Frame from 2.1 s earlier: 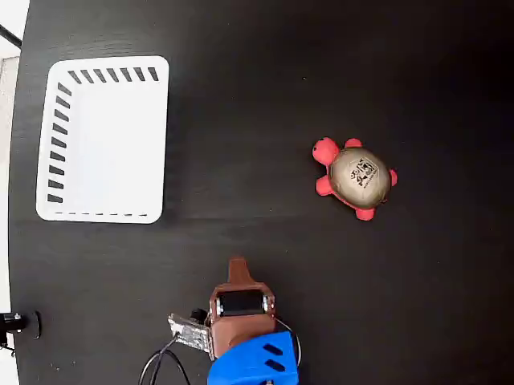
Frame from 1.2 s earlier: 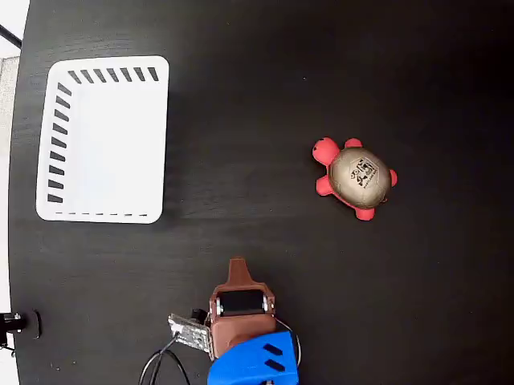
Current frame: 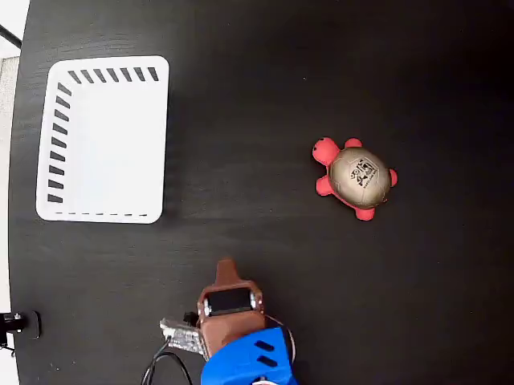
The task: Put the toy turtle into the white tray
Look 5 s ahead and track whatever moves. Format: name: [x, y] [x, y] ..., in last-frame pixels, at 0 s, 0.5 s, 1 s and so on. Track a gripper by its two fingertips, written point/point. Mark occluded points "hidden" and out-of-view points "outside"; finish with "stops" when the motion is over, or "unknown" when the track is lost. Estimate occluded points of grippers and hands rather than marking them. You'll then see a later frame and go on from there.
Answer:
red toy turtle with gold shell: [356, 177] [356, 177] [356, 177] [356, 177] [356, 177] [356, 177] [356, 177] [353, 178] [320, 157] [288, 137] [235, 119]
brown gripper on blue arm: [226, 259]/[227, 265] [306, 241]/[304, 248] [364, 214]/[355, 233] [385, 183]/[360, 227] [394, 162]/[357, 222] [399, 146]/[353, 216] [389, 146]/[349, 208] [370, 153]/[346, 203] [340, 130]/[318, 185] [310, 107]/[290, 167] [255, 85]/[241, 150]

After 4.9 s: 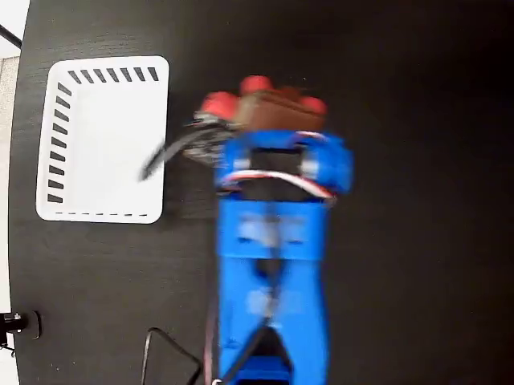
red toy turtle with gold shell: [264, 123] [153, 108] [114, 121] [93, 133] [87, 138] [84, 140] [108, 147] stops
brown gripper on blue arm: [288, 90]/[270, 154] [165, 70]/[162, 140] [117, 84]/[122, 152] [92, 97]/[104, 162] [84, 100]/[99, 166] [79, 101]/[98, 168] [81, 100]/[98, 170] [93, 114]/[103, 167] [98, 147]/[107, 167] [196, 180]/[199, 192] [232, 233]/[233, 240]

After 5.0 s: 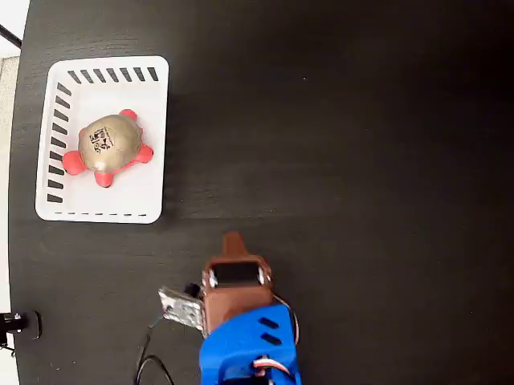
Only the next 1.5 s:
brown gripper on blue arm: [232, 233]/[233, 240] [238, 252]/[239, 257] [237, 258]/[238, 264] [237, 258]/[238, 264]

